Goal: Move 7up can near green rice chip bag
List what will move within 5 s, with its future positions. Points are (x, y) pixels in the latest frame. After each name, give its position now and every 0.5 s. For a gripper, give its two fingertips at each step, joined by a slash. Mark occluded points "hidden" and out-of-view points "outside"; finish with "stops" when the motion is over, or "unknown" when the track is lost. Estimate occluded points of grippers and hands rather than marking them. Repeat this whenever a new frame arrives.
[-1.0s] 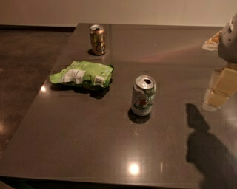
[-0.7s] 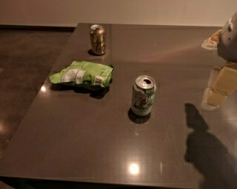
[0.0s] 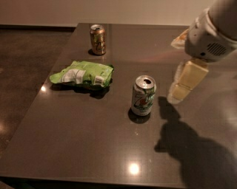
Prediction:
7up can: (143, 96) (143, 96) (143, 96) (143, 95) (143, 93) (134, 90) (123, 87) (114, 85) (110, 84) (111, 85) (113, 85)
robot gripper: (172, 101)/(172, 44) (151, 105)/(153, 51) (141, 109)/(144, 56) (138, 101)/(140, 68) (136, 96)/(137, 74) (126, 92)/(127, 70) (114, 89)/(115, 68) (104, 87)/(106, 66) (100, 86)/(103, 65) (101, 87)/(103, 66) (104, 95)/(106, 60)

